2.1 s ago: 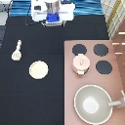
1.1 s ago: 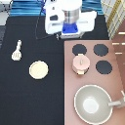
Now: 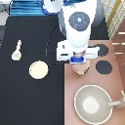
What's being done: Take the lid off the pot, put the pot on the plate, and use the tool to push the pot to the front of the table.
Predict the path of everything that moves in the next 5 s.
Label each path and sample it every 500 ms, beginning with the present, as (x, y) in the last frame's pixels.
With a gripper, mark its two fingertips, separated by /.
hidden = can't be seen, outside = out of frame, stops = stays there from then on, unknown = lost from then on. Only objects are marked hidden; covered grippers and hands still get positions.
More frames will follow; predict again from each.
pink pot lid: (81, 62) (81, 62) (81, 62) (82, 61) (82, 60) (82, 54) (80, 47) (77, 46) (78, 46) (81, 45) (79, 47)
gripper: (69, 62)/(84, 60) (74, 63)/(88, 62) (75, 62)/(89, 61) (77, 62)/(84, 62) (81, 62)/(82, 62) (82, 55)/(84, 55) (79, 47)/(80, 47) (75, 47)/(77, 47) (76, 45)/(77, 45) (81, 46)/(82, 45) (78, 46)/(82, 46)

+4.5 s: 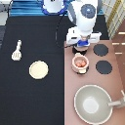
pink pot lid: (81, 45) (79, 47) stops
pink pot with cream handles: (80, 64) (80, 64) (80, 64) (80, 64) (80, 64) (80, 64) (81, 64) (80, 63) (77, 64) (67, 65) (52, 65)
gripper: (81, 46)/(82, 45) (78, 46)/(82, 46) (76, 43)/(89, 42) (74, 48)/(89, 47) (68, 55)/(82, 55) (65, 61)/(77, 61) (66, 62)/(79, 62) (71, 63)/(75, 63) (70, 64)/(73, 64) (58, 64)/(61, 65) (42, 63)/(45, 63)

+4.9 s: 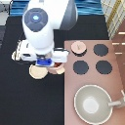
pink pot with cream handles: (55, 64) (40, 65) (38, 68) stops
gripper: (46, 63)/(48, 63) (32, 64)/(34, 64) (28, 67)/(30, 67) (32, 69)/(34, 69) (32, 69)/(34, 69) (26, 68)/(36, 68) (19, 60)/(33, 60) (14, 53)/(29, 53) (7, 47)/(22, 48) (7, 44)/(20, 44) (11, 43)/(23, 43)

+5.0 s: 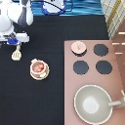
pink pot with cream handles: (38, 69) (38, 69) (38, 69) (38, 69) (38, 69) (38, 69) (38, 69) (39, 69) (39, 73) (40, 80) (41, 86)
round cream plate: (40, 71) (40, 71) (40, 71) (40, 71) (40, 71) (40, 71) (40, 71) (40, 72) (40, 75) (41, 82) (42, 87)
cream slotted spatula: (17, 51) (17, 51) (17, 51) (17, 49) (20, 43) (28, 40) (40, 44) (40, 46) (38, 55) (38, 63) (42, 67)
gripper: (11, 43)/(23, 43) (13, 43)/(24, 43) (16, 44)/(21, 44) (18, 42)/(20, 42) (20, 34)/(23, 34) (28, 32)/(31, 32) (40, 35)/(43, 35) (39, 38)/(42, 38) (37, 48)/(39, 48) (36, 54)/(39, 54) (41, 57)/(43, 57)

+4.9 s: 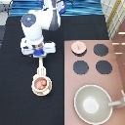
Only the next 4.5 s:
pink pot with cream handles: (41, 85) (41, 92) (41, 100) (42, 106) (43, 112) (43, 118) (42, 120) stops
round cream plate: (42, 86) (42, 93) (42, 100) (43, 106) (44, 111) (44, 117) (44, 118) stops
cream slotted spatula: (41, 66) (43, 73) (40, 79) (42, 84) (45, 89) (46, 95) (45, 93) (45, 86) (44, 80) (43, 75)
gripper: (40, 56)/(42, 56) (41, 63)/(44, 63) (39, 68)/(42, 68) (39, 74)/(42, 74) (44, 76)/(47, 76) (45, 82)/(48, 82) (43, 81)/(47, 80) (43, 73)/(46, 73) (41, 66)/(44, 66) (42, 63)/(45, 63)

